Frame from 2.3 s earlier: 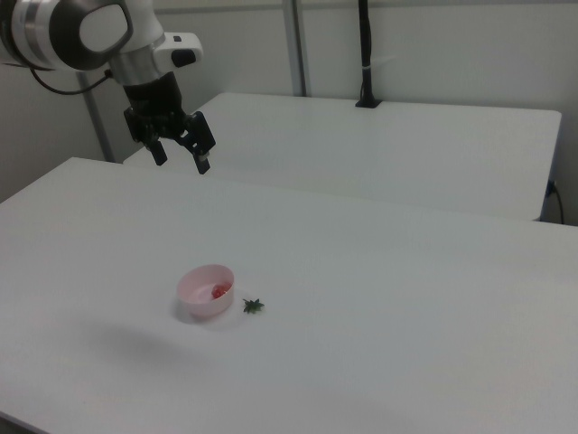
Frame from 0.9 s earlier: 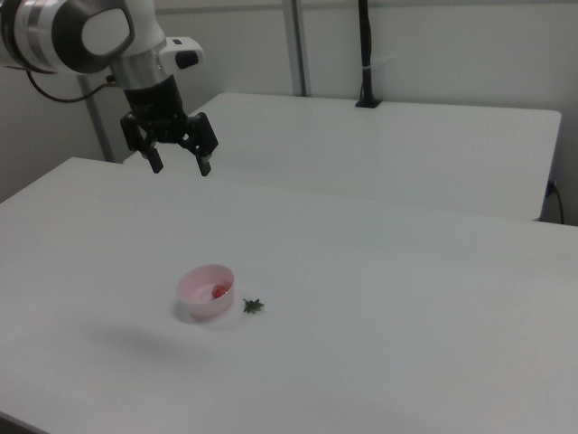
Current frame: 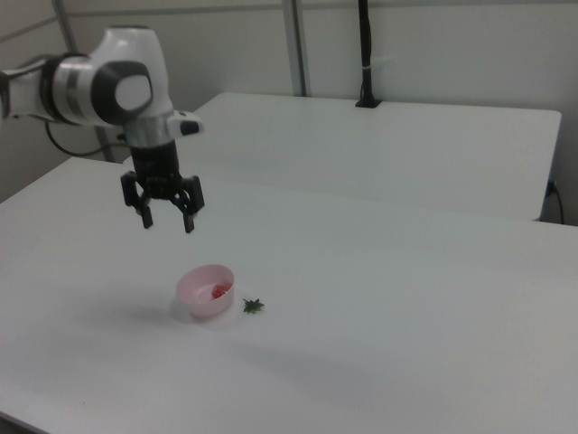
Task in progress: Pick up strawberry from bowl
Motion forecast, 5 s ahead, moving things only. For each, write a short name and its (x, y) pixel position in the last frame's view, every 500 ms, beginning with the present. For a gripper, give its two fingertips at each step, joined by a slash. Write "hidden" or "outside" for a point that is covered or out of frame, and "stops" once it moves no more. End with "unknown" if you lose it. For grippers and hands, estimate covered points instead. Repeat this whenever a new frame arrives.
gripper: (190, 232)/(153, 228) (201, 259)/(180, 254) (216, 278)/(187, 271) (224, 288)/(198, 281) (227, 296)/(201, 289) (224, 307)/(199, 301) (227, 296)/(201, 290) (231, 290)/(206, 284) (226, 288)/(213, 284) (225, 284)/(215, 281) (229, 286)/(211, 281)

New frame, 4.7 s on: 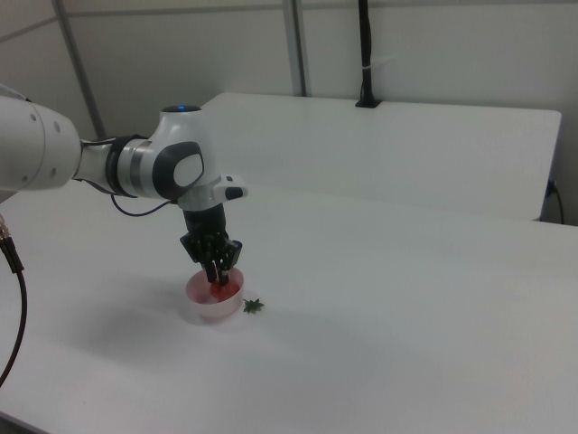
red strawberry: (222, 291) (221, 292) (219, 292) (235, 287) (258, 281) (280, 274) (296, 289) (309, 312) (313, 321) stops
gripper: (226, 284)/(215, 281) (231, 289)/(208, 283) (230, 299)/(211, 295) (233, 294)/(219, 290) (237, 265)/(222, 262) (282, 274)/(264, 271) (329, 302)/(311, 300) (343, 308)/(308, 306) (346, 270)/(305, 264) (281, 204)/(244, 195) (217, 166)/(185, 154)

